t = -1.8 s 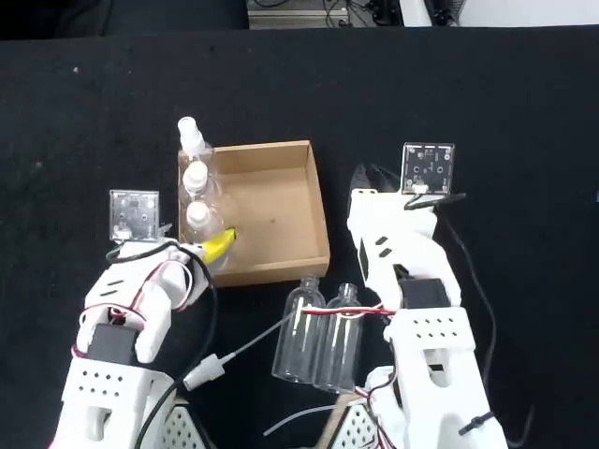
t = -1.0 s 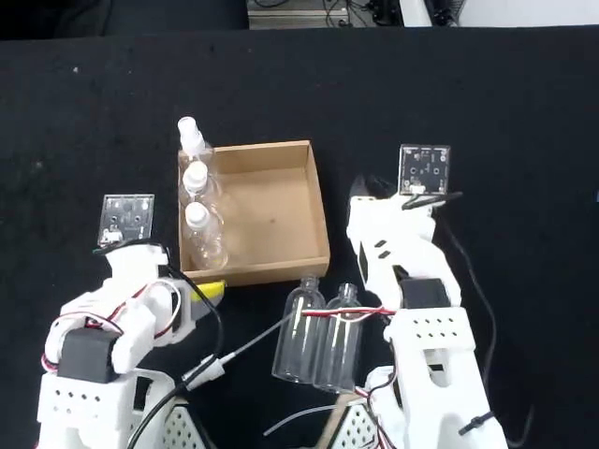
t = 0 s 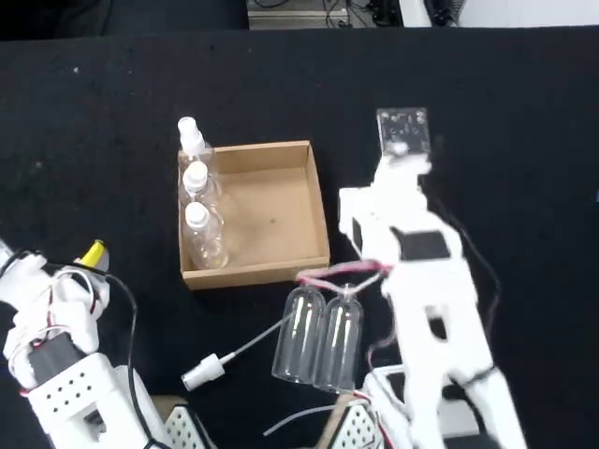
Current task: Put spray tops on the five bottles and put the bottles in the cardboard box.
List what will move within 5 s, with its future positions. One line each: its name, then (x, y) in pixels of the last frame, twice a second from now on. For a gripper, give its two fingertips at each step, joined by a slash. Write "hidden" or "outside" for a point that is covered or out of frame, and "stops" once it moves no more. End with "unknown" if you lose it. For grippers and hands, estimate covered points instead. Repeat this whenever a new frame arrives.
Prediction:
clear plastic bottle: (340, 340) (340, 340) (340, 340) (339, 341) (338, 341) (337, 343) (338, 344) (353, 346) (368, 347) (375, 334) (379, 323)
right gripper: (355, 206)/(366, 206) (358, 215)/(370, 214) (333, 219)/(344, 217) (341, 224)/(352, 222) (348, 269)/(359, 264) (343, 298)/(359, 289) (337, 308)/(358, 295) (359, 313)/(379, 301) (381, 317)/(399, 307) (411, 307)/(429, 298) (423, 305)/(437, 290)

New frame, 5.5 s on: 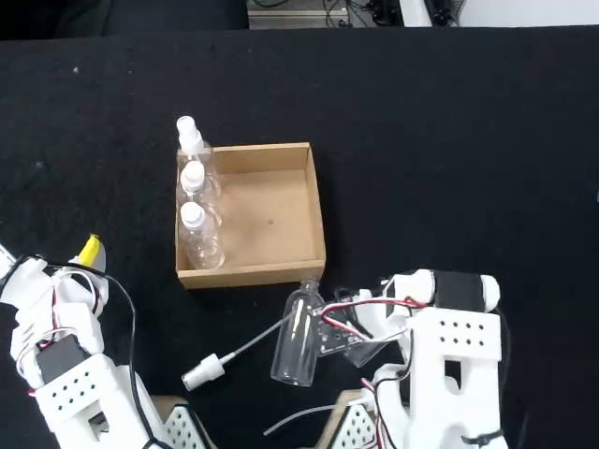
clear plastic bottle: (379, 325) (379, 332) (387, 317) (395, 312) (399, 326) (399, 326) (381, 336) (375, 344) (377, 349) (379, 354) (379, 354)
left gripper: (95, 235)/(31, 252) (95, 235)/(31, 252) (93, 235)/(30, 252) (93, 235)/(29, 253) (93, 235)/(29, 253) (93, 235)/(29, 253) (93, 235)/(29, 253) (93, 235)/(29, 253) (93, 235)/(29, 253) (93, 235)/(29, 253) (86, 194)/(11, 220)
right gripper: (382, 334)/(376, 296) (391, 339)/(387, 306) (427, 317)/(439, 297) (465, 297)/(482, 281) (491, 294)/(504, 273) (468, 322)/(475, 297) (432, 336)/(435, 312) (423, 331)/(428, 310) (431, 314)/(443, 296) (440, 297)/(459, 283) (469, 286)/(487, 274)

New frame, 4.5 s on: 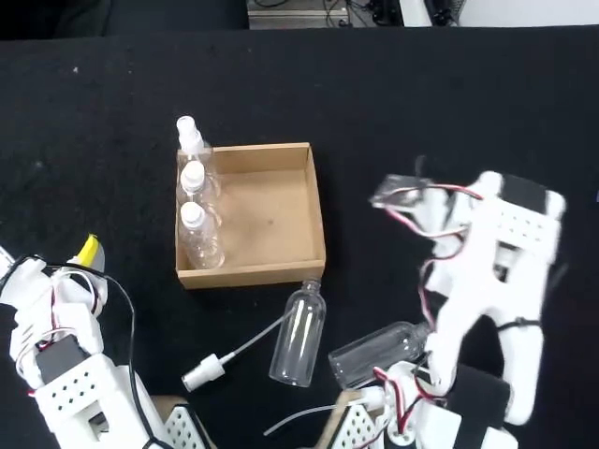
clear plastic bottle: (379, 354) (379, 354) (379, 354) (379, 354) (379, 354) (383, 354) (388, 310) (393, 236) hidden hidden hidden
left gripper: (93, 235)/(29, 253) (86, 194)/(11, 220) (206, 258)/(155, 249) (357, 348)/(339, 295) (380, 366)/(356, 320) (376, 373)/(361, 336) (378, 339)/(362, 302) (384, 278)/(361, 234) (209, 234)/(197, 220) (35, 190)/(33, 207) outside
right gripper: (440, 297)/(459, 283) (469, 286)/(487, 274) (518, 305)/(536, 293) (573, 330)/(590, 318) outside outside outside outside outside (324, 236)/(343, 202) (255, 312)/(256, 275)

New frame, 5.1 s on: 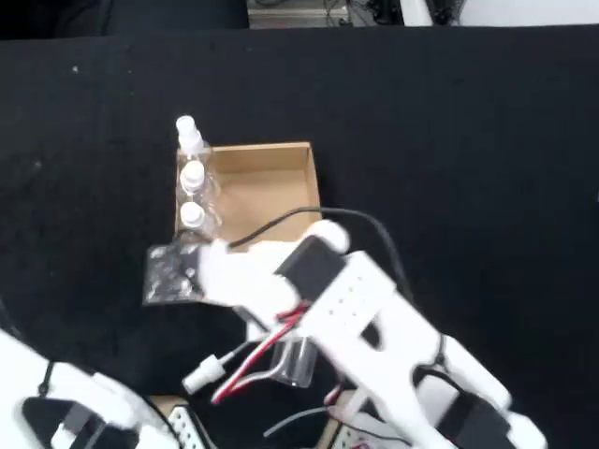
white spray top: (213, 366) (213, 366) hidden hidden hidden hidden hidden hidden (234, 204) (312, 167) (442, 105)
right gripper: (238, 331)/(234, 293) (208, 361)/(204, 327) (210, 368)/(203, 336) (212, 374)/(203, 344) (214, 381)/(202, 352) (212, 379)/(202, 356) (212, 377)/(203, 358) (212, 351)/(205, 334) (221, 267)/(230, 246) (299, 176)/(323, 162) (419, 99)/(452, 102)

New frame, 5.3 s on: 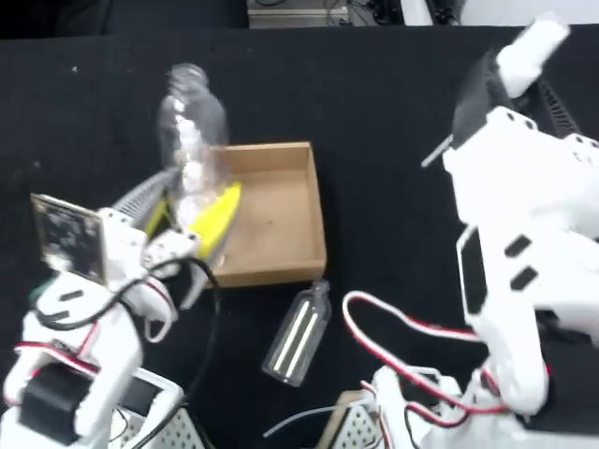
clear plastic bottle: (195, 150) (238, 181) (281, 213) (280, 214) (279, 215) (280, 214) (279, 214) (280, 214) (281, 213) (282, 214) (296, 223)
white spray top: (519, 68) (416, 54) (312, 39) (294, 57) (288, 63) (288, 67) (280, 106) (281, 153) (289, 159) (290, 159) (308, 169)
left gripper: (239, 183)/(181, 168) (275, 210)/(224, 191) (311, 236)/(267, 213) (311, 234)/(267, 212) (312, 233)/(268, 211) (312, 234)/(268, 211) (312, 234)/(268, 211) (312, 234)/(268, 211) (312, 234)/(269, 212) (313, 235)/(269, 212) (320, 250)/(281, 222)
right gripper: (490, 52)/(529, 65) (387, 42)/(429, 44) (284, 31)/(328, 23) (266, 55)/(311, 44) (259, 65)/(307, 51) (259, 71)/(307, 57) (252, 109)/(298, 92) (270, 171)/(328, 147) (295, 204)/(366, 174) (270, 210)/(337, 171) (266, 222)/(330, 179)

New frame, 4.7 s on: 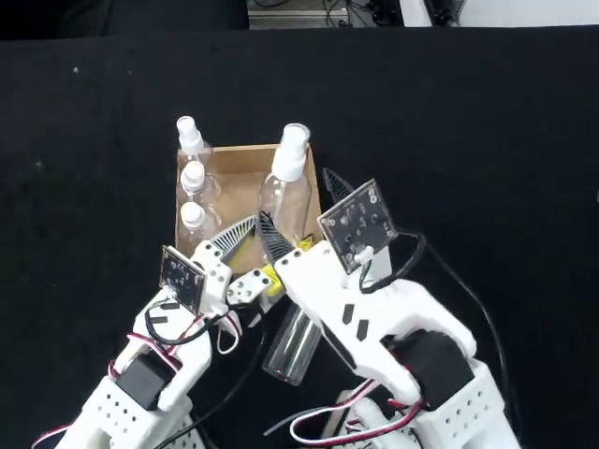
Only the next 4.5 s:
clear plastic bottle: (283, 214) (304, 228) (325, 246) (326, 245) (323, 248) (318, 252) (320, 253) (321, 252) (311, 250) (310, 249)
white spray top: (290, 159) (319, 175) (343, 196) (349, 194) (343, 199) (333, 206) (335, 208) (337, 207) (319, 209) (318, 206)
left gripper: (314, 235)/(270, 212) (324, 260)/(289, 229) (345, 277)/(307, 244) (346, 277)/(307, 243) (346, 277)/(305, 244) (345, 277)/(303, 245) (346, 279)/(305, 246) (346, 279)/(307, 246) (342, 274)/(298, 243) (341, 275)/(298, 244)
right gripper: (260, 212)/(326, 169) (271, 228)/(332, 186) (289, 246)/(356, 205) (295, 235)/(361, 202) (294, 234)/(356, 204) (290, 238)/(349, 207) (290, 241)/(356, 206) (291, 242)/(362, 207) (282, 241)/(336, 214) (282, 240)/(334, 213)

